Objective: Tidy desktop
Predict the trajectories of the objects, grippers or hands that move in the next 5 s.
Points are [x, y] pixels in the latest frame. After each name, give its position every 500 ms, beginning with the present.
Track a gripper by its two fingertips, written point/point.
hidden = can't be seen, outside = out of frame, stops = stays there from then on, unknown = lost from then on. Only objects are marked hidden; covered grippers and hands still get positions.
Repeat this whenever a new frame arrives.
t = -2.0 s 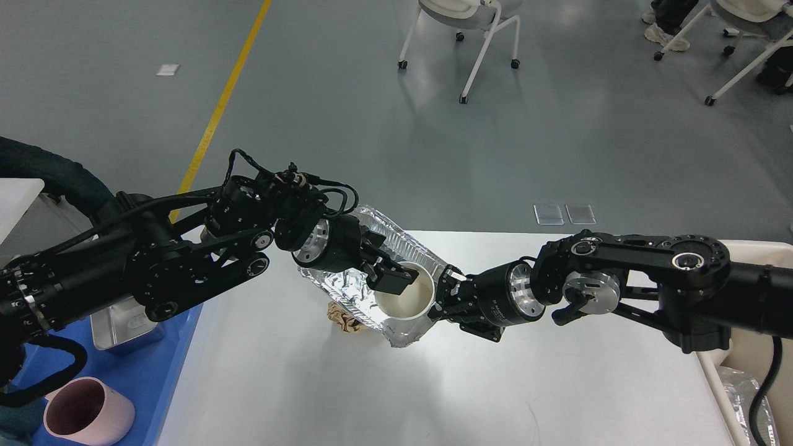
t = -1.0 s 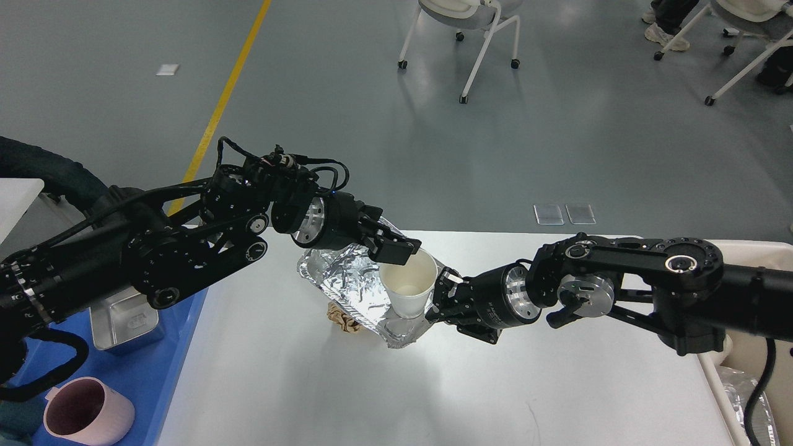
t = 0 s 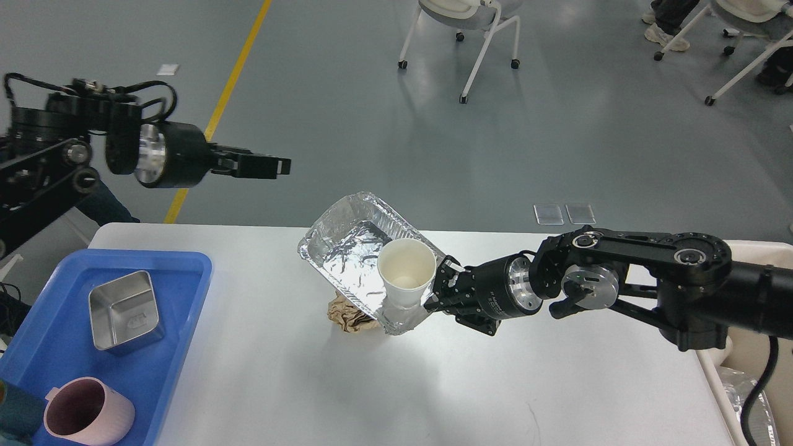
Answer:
aluminum foil tray: [372, 263] [373, 259] [374, 263] [376, 260] [377, 256] [378, 256] [382, 250] [383, 248] [383, 249] [380, 254] [377, 257]
crumpled brown paper: [357, 310] [357, 310] [357, 310] [357, 310] [357, 310] [357, 310] [359, 306] [363, 305] [357, 303] [251, 278] [232, 184]
robot's left gripper: [302, 161]/[260, 151] [103, 161]/[52, 164] [68, 262]/[16, 262] [111, 285]/[66, 281] [225, 298]/[186, 288] [323, 297]/[288, 276] [353, 313]/[321, 291] [355, 305]/[352, 303] [343, 303]/[343, 303] [238, 288]/[238, 288] [176, 238]/[176, 238]
robot's right gripper: [424, 306]/[424, 306] [425, 300]/[425, 300] [427, 303]/[427, 303] [430, 300]/[430, 300] [430, 298]/[430, 298] [430, 297]/[430, 297] [433, 292]/[433, 292] [433, 290]/[433, 290] [434, 291]/[434, 291] [433, 295]/[433, 295] [431, 297]/[431, 297]

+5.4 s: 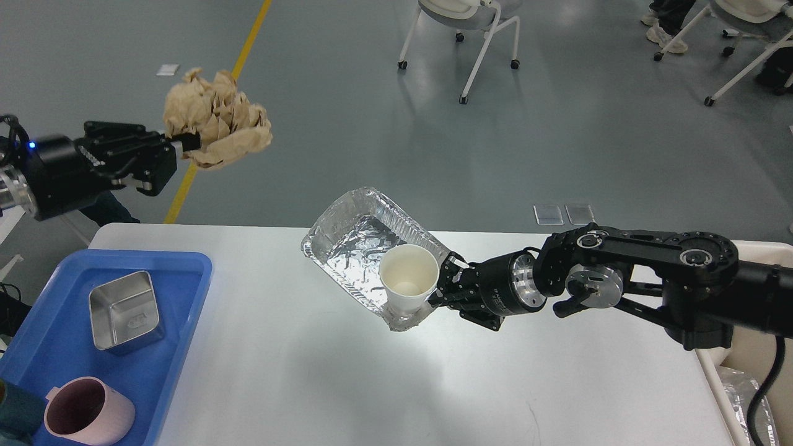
aluminum foil tray: [375, 259] [376, 256] [381, 253] [383, 255] [400, 257] [517, 249] [647, 257] [747, 293] [755, 350] [740, 377] [737, 378]
white paper cup: [408, 276] [408, 274] [411, 270] [410, 273] [423, 277] [535, 270] [658, 279] [733, 306] [754, 384] [755, 427] [756, 429]
crumpled brown paper: [218, 119] [284, 144] [347, 201] [364, 233] [381, 245] [498, 235] [630, 241] [732, 268] [747, 331] [736, 366] [735, 367]
robot's left gripper: [200, 117]/[199, 117] [272, 158]/[271, 157] [360, 219]/[333, 201] [355, 224]/[320, 204] [289, 73]/[264, 96] [151, 98]/[174, 147] [159, 150]/[209, 185] [171, 185]/[218, 216] [169, 189]/[216, 219] [147, 186]/[196, 216] [136, 192]/[186, 221]
robot's right gripper: [428, 298]/[428, 298] [429, 297]/[429, 297] [430, 292]/[430, 292] [432, 292]/[432, 292] [447, 297]/[447, 297] [547, 289]/[547, 289] [700, 314]/[700, 314] outside outside [725, 214]/[739, 259] [640, 158]/[595, 191]

